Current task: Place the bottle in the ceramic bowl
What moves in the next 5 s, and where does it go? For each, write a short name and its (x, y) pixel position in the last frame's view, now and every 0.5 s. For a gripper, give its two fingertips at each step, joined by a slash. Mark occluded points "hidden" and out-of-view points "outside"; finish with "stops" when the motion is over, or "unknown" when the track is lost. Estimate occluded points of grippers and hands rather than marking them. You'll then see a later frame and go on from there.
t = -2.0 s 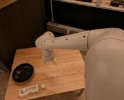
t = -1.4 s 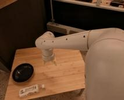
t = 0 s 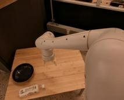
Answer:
robot's right gripper: (44, 65)/(56, 64) (44, 65)/(56, 63) (42, 65)/(53, 60) (45, 61)/(52, 55) (50, 56)/(54, 49) (47, 61)/(48, 52) (45, 64)/(44, 53) (43, 69)/(42, 57) (41, 76)/(40, 63) (39, 79)/(39, 66) (38, 85)/(37, 72)

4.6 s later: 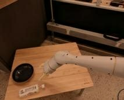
robot's right gripper: (39, 80)/(38, 67) (37, 85)/(37, 73) (36, 88)/(36, 75) (37, 90)/(37, 78) (40, 91)/(39, 79) (41, 92)/(41, 80) (41, 91)/(41, 80) (41, 91)/(41, 79) (37, 90)/(38, 78) (35, 91)/(35, 80) (34, 94)/(33, 82)

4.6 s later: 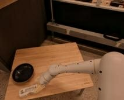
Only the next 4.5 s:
plastic bottle with white label: (31, 90) (31, 90) (31, 91) (31, 91) (35, 84) (40, 74) (35, 70) (26, 70) (23, 72) (23, 72)
robot's right gripper: (34, 92)/(34, 80) (34, 94)/(33, 82) (33, 95)/(33, 84) (32, 92)/(32, 88) (36, 84)/(36, 83) (44, 71)/(44, 70) (37, 68)/(37, 67) (28, 71)/(28, 67) (26, 76)/(27, 65) (25, 76)/(27, 64)

